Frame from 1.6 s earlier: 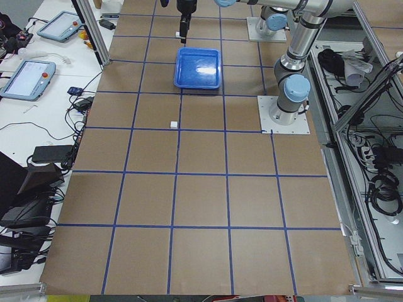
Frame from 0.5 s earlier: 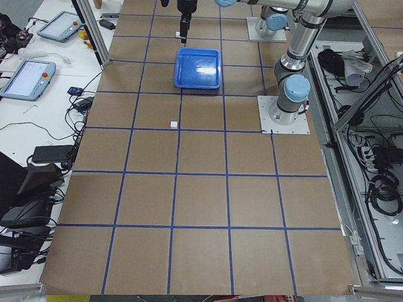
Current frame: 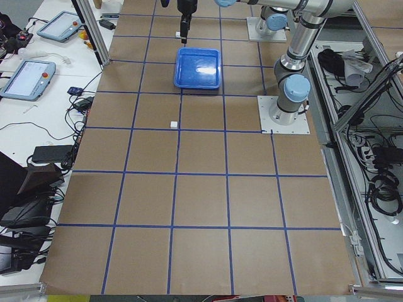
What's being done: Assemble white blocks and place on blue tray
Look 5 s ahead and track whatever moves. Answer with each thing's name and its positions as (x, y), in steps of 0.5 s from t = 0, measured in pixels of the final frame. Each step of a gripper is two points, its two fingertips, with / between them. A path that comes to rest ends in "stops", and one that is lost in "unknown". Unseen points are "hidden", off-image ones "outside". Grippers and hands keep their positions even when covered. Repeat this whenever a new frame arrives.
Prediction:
white block: (174, 125) (174, 125) (174, 125) (174, 125) (174, 125) (174, 125) (174, 125) (174, 125) (174, 124) (173, 119) (171, 104)
robot's left gripper: (184, 44)/(187, 32) (182, 52)/(184, 39) (172, 82)/(173, 68) (169, 106)/(169, 93) (167, 122)/(169, 108) (169, 130)/(172, 117) (172, 131)/(175, 118) (173, 131)/(175, 120) (173, 129)/(175, 122) (172, 126)/(173, 121) (170, 112)/(171, 107)
robot's right gripper: outside outside outside outside outside outside (182, 0)/outside (182, 9)/(173, 6) (183, 18)/(173, 14) (183, 21)/(172, 18) (183, 22)/(171, 20)

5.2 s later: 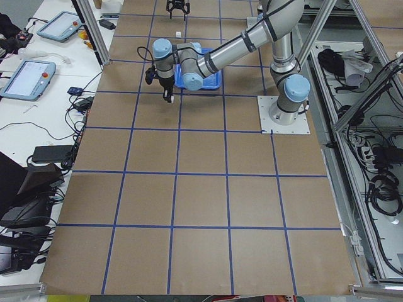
white block: (171, 99) (178, 71) (186, 68) (195, 67) (196, 68) (198, 70) stops
robot's left gripper: (170, 103)/(171, 98) (176, 76)/(177, 71) (190, 67)/(191, 63) (194, 71)/(195, 67) (196, 73)/(196, 69) (198, 73)/(198, 69) (199, 74)/(199, 70) (200, 74)/(200, 70) (200, 76)/(200, 68) (194, 72)/(194, 62) (186, 69)/(186, 57)
robot's right gripper: (184, 22)/(171, 20) (184, 23)/(172, 21) (184, 27)/(172, 25) (185, 28)/(173, 27) (185, 30)/(173, 30) (185, 32)/(172, 32) (185, 34)/(173, 34) (185, 35)/(173, 36) (184, 36)/(174, 36) (182, 37)/(177, 37) (179, 34)/(174, 34)

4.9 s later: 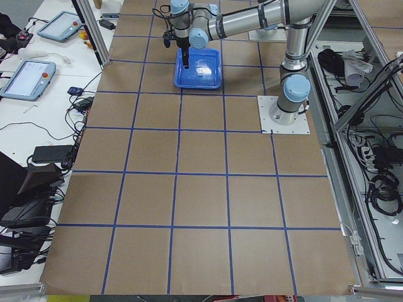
robot's left gripper: (187, 69)/(187, 58) (186, 68)/(186, 55) (190, 68)/(191, 56) (192, 75)/(193, 63) (196, 78)/(197, 70) (199, 75)/(199, 74) stops
robot's right gripper: (180, 35)/(175, 35) (178, 32)/(173, 31) (181, 37)/(176, 37) (187, 46)/(182, 46) (193, 55)/(188, 55) (198, 60)/(193, 60) (201, 63)/(196, 62) (203, 65)/(198, 64) (203, 66)/(197, 65) stops

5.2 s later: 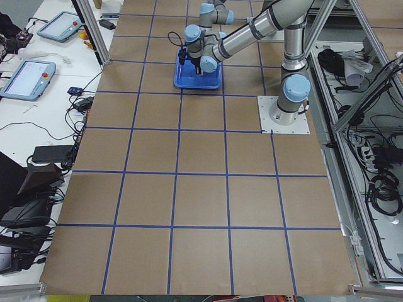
robot's left gripper: (200, 75)/(200, 75) (200, 75)/(200, 75) (200, 75)/(200, 75) (201, 75)/(201, 75) (201, 75)/(201, 75) (201, 74)/(201, 74) (199, 72)/(199, 72) (191, 69)/(191, 69) (182, 65)/(182, 60) (182, 57)/(181, 44) (184, 48)/(183, 35)
robot's right gripper: (204, 69)/(198, 69) (205, 70)/(199, 69) (205, 70)/(199, 69) (205, 70)/(200, 70) (208, 69)/(198, 68) (207, 67)/(195, 65) (202, 56)/(189, 52) (194, 35)/(184, 30) (192, 9)/(188, 3) (201, 1)/outside outside

